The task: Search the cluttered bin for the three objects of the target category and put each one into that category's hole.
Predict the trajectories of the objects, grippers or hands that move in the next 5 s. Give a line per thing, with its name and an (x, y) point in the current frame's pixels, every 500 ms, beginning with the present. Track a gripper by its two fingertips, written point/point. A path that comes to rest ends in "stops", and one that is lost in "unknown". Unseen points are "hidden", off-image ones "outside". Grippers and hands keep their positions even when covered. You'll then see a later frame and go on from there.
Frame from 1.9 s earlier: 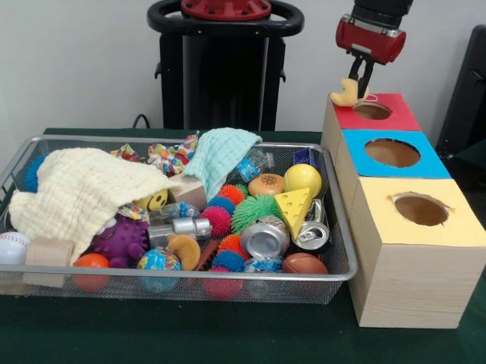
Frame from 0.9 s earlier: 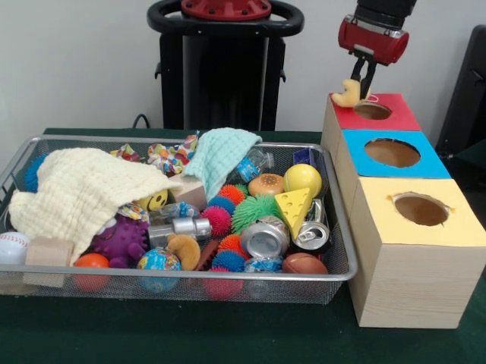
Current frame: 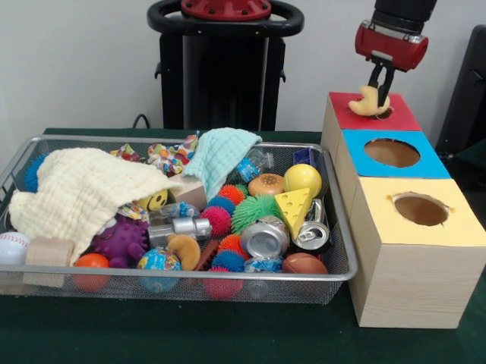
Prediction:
yellow plush duck: (369, 103) (385, 105) (376, 111) (368, 115) (367, 107) (364, 98) (359, 89) (364, 87) (366, 88) (356, 93) (351, 95)
gripper: (365, 100)/(365, 100) (381, 103)/(381, 103) (380, 106)/(380, 106) (364, 112)/(364, 112) (361, 107)/(361, 107) (361, 95)/(361, 95) (354, 86)/(354, 86) (361, 84)/(361, 84) (364, 84)/(364, 84) (352, 91)/(352, 91) (346, 94)/(346, 94)

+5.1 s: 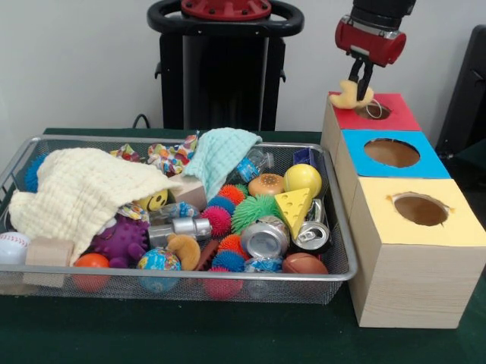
yellow plush duck: (351, 96) (355, 95) (355, 93) (354, 93) (353, 94) (357, 98) (363, 103) hidden hidden hidden hidden
gripper: (346, 94)/(346, 94) (351, 93)/(351, 93) (356, 91)/(355, 91) (365, 97)/(344, 88) (364, 97)/(343, 88) (366, 97)/(345, 88) (374, 100)/(351, 93) (393, 100)/(369, 94) (386, 96)/(361, 90) (320, 107)/(296, 99) (262, 128)/(238, 120)

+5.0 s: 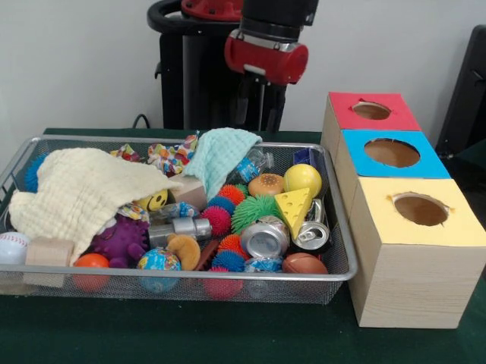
gripper: (259, 132)/(235, 124) (259, 160)/(231, 155) (285, 191)/(252, 191) (308, 204)/(274, 207) (318, 215)/(282, 219) (272, 212)/(236, 215) (209, 203)/(175, 207) (184, 205)/(150, 208) (202, 213)/(169, 216) (215, 220)/(183, 225) (223, 226)/(192, 231)

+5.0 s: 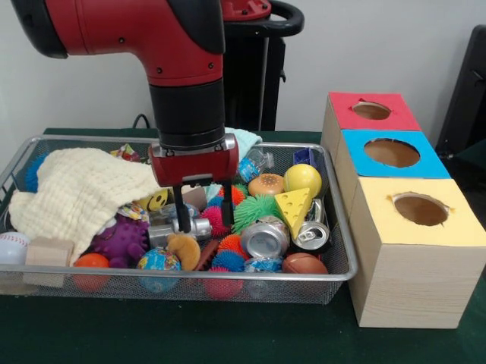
gripper: (221, 225)/(190, 230) (236, 228)/(206, 234) (240, 231)/(210, 237) (242, 230)/(211, 235) (222, 236)/(190, 240) (201, 244)/(167, 247) (185, 251)/(151, 253) (175, 254)/(142, 256) (175, 254)/(142, 256) (167, 250)/(135, 253) (179, 237)/(149, 240)

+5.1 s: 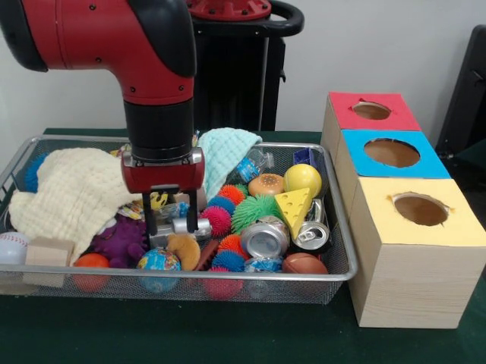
brown plush animal: (184, 253) (184, 253) (186, 255) (188, 258) stops
gripper: (185, 232)/(155, 235) (200, 223)/(173, 227) (213, 235)/(185, 240) (214, 238)/(187, 242) (227, 242)/(199, 247) (238, 246)/(208, 250) (216, 248)/(186, 251) (201, 248)/(170, 251) (172, 243)/(141, 245) (161, 238)/(131, 239) (155, 225)/(125, 225)

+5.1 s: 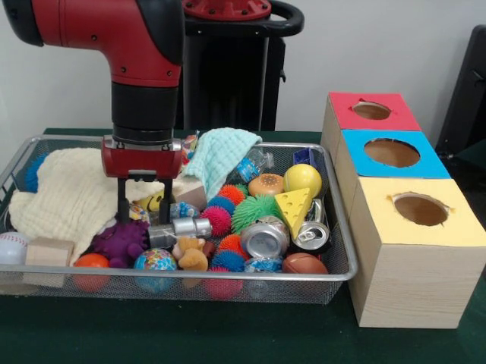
gripper: (157, 222)/(127, 223) (168, 216)/(139, 217) (179, 217)/(150, 218) (190, 219)/(161, 221) (213, 225)/(185, 228) (220, 226)/(192, 230) (219, 225)/(191, 229) (225, 225)/(197, 228) (222, 225)/(194, 228) (210, 229)/(181, 231) (208, 230)/(179, 233)

